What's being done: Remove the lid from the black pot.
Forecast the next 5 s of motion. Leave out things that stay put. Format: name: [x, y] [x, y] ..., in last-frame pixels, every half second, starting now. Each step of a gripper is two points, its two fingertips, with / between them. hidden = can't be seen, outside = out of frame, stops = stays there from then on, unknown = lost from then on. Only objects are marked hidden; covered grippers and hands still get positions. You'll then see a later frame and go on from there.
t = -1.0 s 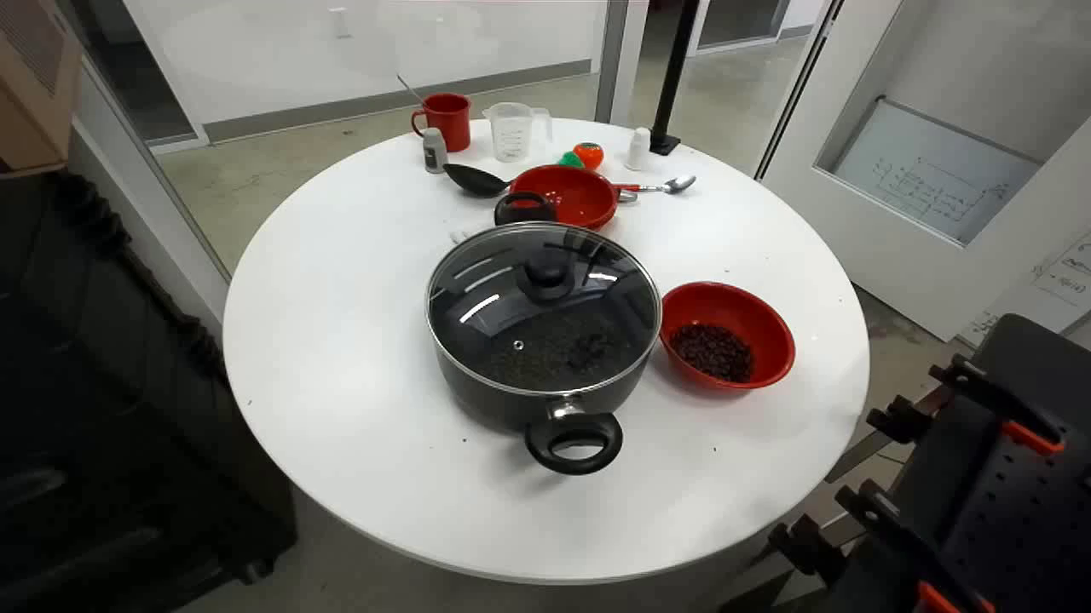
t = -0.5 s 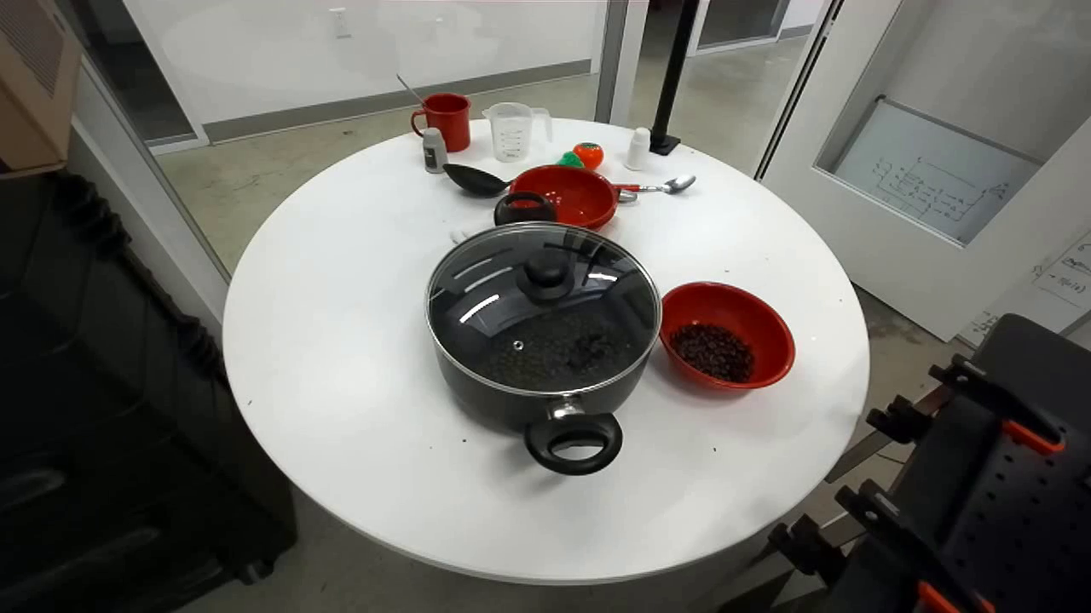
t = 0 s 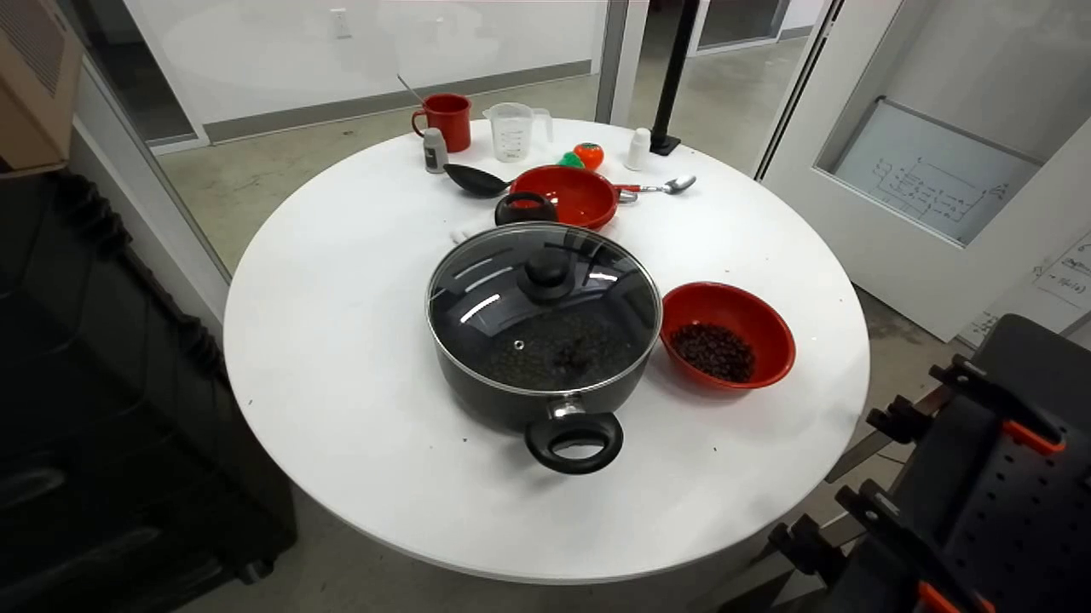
glass lid with black knob: [544, 306] [544, 306] [544, 306] [544, 306] [544, 306] [544, 306] [544, 306] [545, 306] [551, 299] [541, 240] [546, 170]
gripper: outside [683, 107]/[625, 175] [644, 158]/[588, 208] [583, 178]/[524, 221] [593, 182]/[535, 225] [600, 205]/[545, 248] [583, 228]/[530, 274] [563, 257]/[530, 286] [567, 259]/[539, 285] [560, 233]/[528, 255] [574, 130]/[536, 137]

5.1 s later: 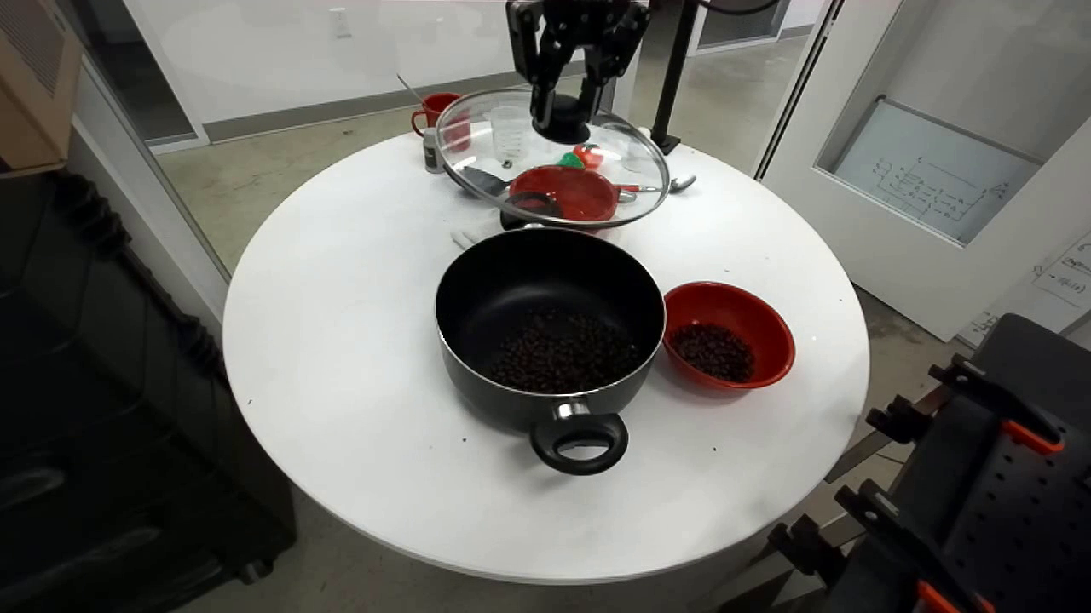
glass lid with black knob: [552, 157] [641, 116] [718, 146] [718, 174] [718, 202] [714, 227] [698, 233] [687, 235] [675, 239] stops
gripper: [582, 119]/[545, 124] [670, 81]/[634, 83] [743, 115]/[708, 115] [760, 167]/[726, 168] [753, 192]/[721, 193] [733, 204]/[703, 206] [715, 213]/[687, 216] [711, 212]/[683, 214] [695, 218]/[667, 220] [695, 222]/[650, 228] [692, 190]/[642, 193]

